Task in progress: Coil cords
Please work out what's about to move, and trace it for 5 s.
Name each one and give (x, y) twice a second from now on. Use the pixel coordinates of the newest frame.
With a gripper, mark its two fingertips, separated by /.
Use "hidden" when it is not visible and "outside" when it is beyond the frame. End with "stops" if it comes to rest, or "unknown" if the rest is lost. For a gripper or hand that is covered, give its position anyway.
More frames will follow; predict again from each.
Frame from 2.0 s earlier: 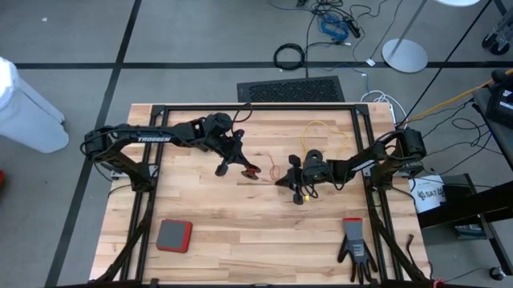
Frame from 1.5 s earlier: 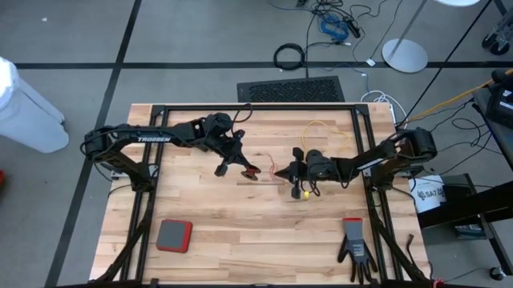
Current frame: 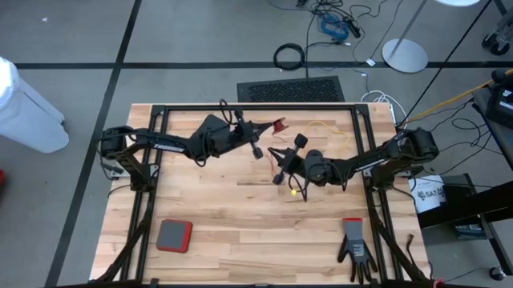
red wire spool: (280, 126) (281, 124) (282, 127) (282, 130) (282, 134) (277, 148) (270, 146) (270, 142) (275, 135) (278, 127) (281, 120)
thin red wire: (273, 161) (274, 159) (276, 162) (277, 165) (282, 170) (285, 174) (286, 174) (287, 174) (287, 173) stops
robot's left gripper: (271, 124)/(271, 124) (271, 121)/(271, 121) (273, 125)/(273, 125) (274, 127)/(274, 127) (274, 128)/(274, 128) (271, 144)/(271, 144) (264, 143)/(264, 143) (265, 136)/(265, 136) (270, 129)/(270, 129) (274, 125)/(274, 125) (273, 119)/(273, 119)
robot's right gripper: (269, 147)/(269, 147) (283, 157)/(284, 155) (287, 155)/(291, 150) (285, 147)/(288, 143) (283, 146)/(283, 146) (285, 144)/(285, 144) (282, 150)/(282, 150) (272, 147)/(272, 147) (272, 140)/(272, 140) (272, 137)/(273, 137) (273, 135)/(273, 135)

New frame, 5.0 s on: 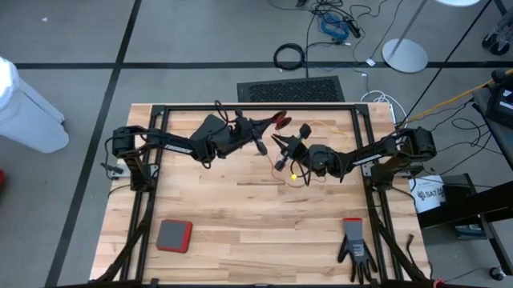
red wire spool: (281, 120) (282, 120) (282, 121) (283, 123) (284, 125) (285, 128) (286, 131) (286, 134) stops
thin red wire: (285, 170) (281, 164) (276, 161) (275, 160) (277, 162) (280, 166) (281, 167) (279, 166) stops
robot's left gripper: (273, 119)/(273, 119) (273, 119)/(273, 119) (273, 120)/(273, 120) (274, 121)/(274, 121) (275, 123)/(275, 123) (277, 126)/(277, 126) (278, 128)/(278, 128) stops
robot's right gripper: (273, 135)/(273, 135) (273, 143)/(273, 142) (272, 151)/(273, 150) (272, 157)/(272, 156) (272, 155)/(272, 155) (273, 142)/(273, 142) (277, 142)/(277, 142) (276, 151)/(277, 149) (280, 156)/(283, 152) stops

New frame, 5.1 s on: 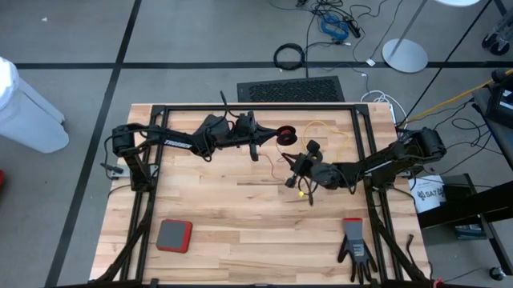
red wire spool: (286, 135) (285, 146) (273, 154) (265, 150) (273, 146) (281, 137) (286, 133) (287, 130) (282, 138) (278, 149) (270, 158)
robot's left gripper: (278, 132)/(278, 132) (278, 140)/(278, 140) (267, 148)/(267, 148) (262, 146)/(262, 146) (268, 142)/(268, 142) (276, 134)/(276, 134) (278, 129)/(278, 129) (279, 126)/(279, 126) (275, 133)/(275, 133) (273, 142)/(273, 142) (265, 151)/(265, 151)
robot's right gripper: (282, 154)/(282, 154) (287, 151)/(287, 151) (289, 152)/(289, 152) (283, 155)/(283, 155) (278, 151)/(278, 151) (276, 143)/(276, 143) (276, 143)/(276, 143) (275, 146)/(276, 145) (275, 156)/(276, 154) stops

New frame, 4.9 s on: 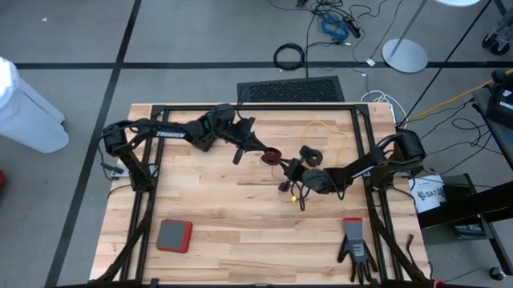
red wire spool: (271, 157) (268, 158) (271, 146) (276, 133) (279, 129) (282, 123) (283, 127) (283, 130) (283, 132) (280, 139) (274, 153)
thin red wire: (274, 171) (276, 172) (277, 171) (280, 170) (275, 163) (273, 158) (273, 159) (274, 160) (274, 162) (275, 166) (276, 172)
robot's left gripper: (267, 149)/(267, 149) (263, 153)/(263, 153) (268, 141)/(268, 141) (271, 132)/(271, 132) (272, 126)/(272, 126) (274, 120)/(274, 120) (275, 125)/(275, 125) (275, 127)/(275, 127) (275, 128)/(275, 128) (275, 130)/(275, 130) (271, 147)/(271, 147)
robot's right gripper: (277, 158)/(277, 158) (282, 156)/(282, 156) (280, 151)/(280, 151) (276, 142)/(276, 142) (272, 139)/(272, 139) (270, 143)/(270, 142) (274, 151)/(275, 150) (277, 157)/(277, 156) (279, 160)/(279, 159) (281, 160)/(281, 160) (285, 156)/(285, 156)

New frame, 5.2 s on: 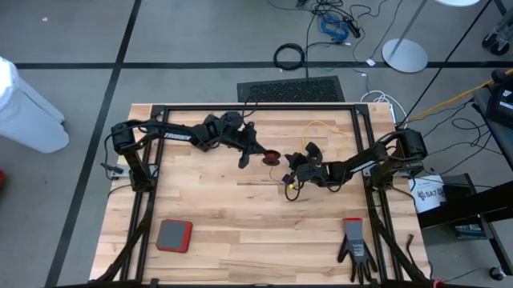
red wire spool: (272, 158) (270, 156) (270, 150) (279, 143) (284, 140) (287, 139) (288, 144) (285, 152) (279, 155) (273, 156) (269, 158)
robot's left gripper: (267, 152)/(267, 152) (262, 151)/(262, 152) (266, 146)/(266, 146) (272, 137)/(272, 137) (277, 136)/(277, 136) (279, 136)/(279, 136) (281, 139)/(281, 139) (279, 147)/(279, 147) (274, 147)/(274, 147) (267, 149)/(267, 149) (266, 152)/(266, 152)
robot's right gripper: (286, 156)/(286, 156) (284, 158)/(284, 158) (277, 156)/(277, 156) (276, 148)/(276, 148) (278, 146)/(278, 146) (275, 147)/(275, 147) (279, 152)/(280, 152) (285, 155)/(285, 155) (289, 162)/(289, 161) (288, 167)/(288, 166) (286, 170)/(286, 170)

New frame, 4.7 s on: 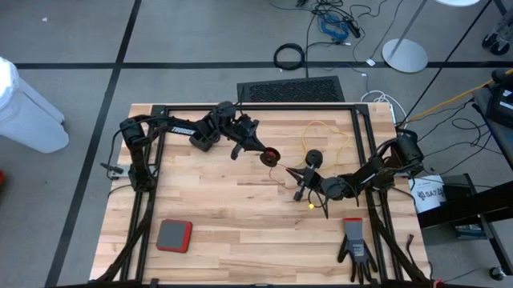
red wire spool: (270, 157) (269, 159) (269, 159) (267, 165) (277, 162) (287, 145) (289, 135) (288, 137) (288, 138) (286, 141) (285, 143)
thin red wire: (278, 175) (278, 177) (278, 177) (276, 176) (274, 172) (274, 164) (276, 160) (277, 161) (278, 162) (280, 166) (282, 169)
robot's left gripper: (266, 151)/(266, 151) (265, 153)/(265, 153) (265, 153)/(265, 153) (263, 159)/(263, 159) (273, 156)/(273, 156) (281, 141)/(281, 141) (282, 133)/(282, 133) (282, 136)/(282, 136) (280, 137)/(280, 137) stops
robot's right gripper: (287, 169)/(287, 169) (285, 171)/(286, 171) (284, 175)/(285, 174) (286, 171)/(286, 171) (281, 168)/(281, 168) (275, 161)/(275, 161) (275, 154)/(275, 154) (275, 150)/(275, 150) (276, 157)/(276, 157) (278, 167)/(278, 167) (281, 173)/(281, 173)

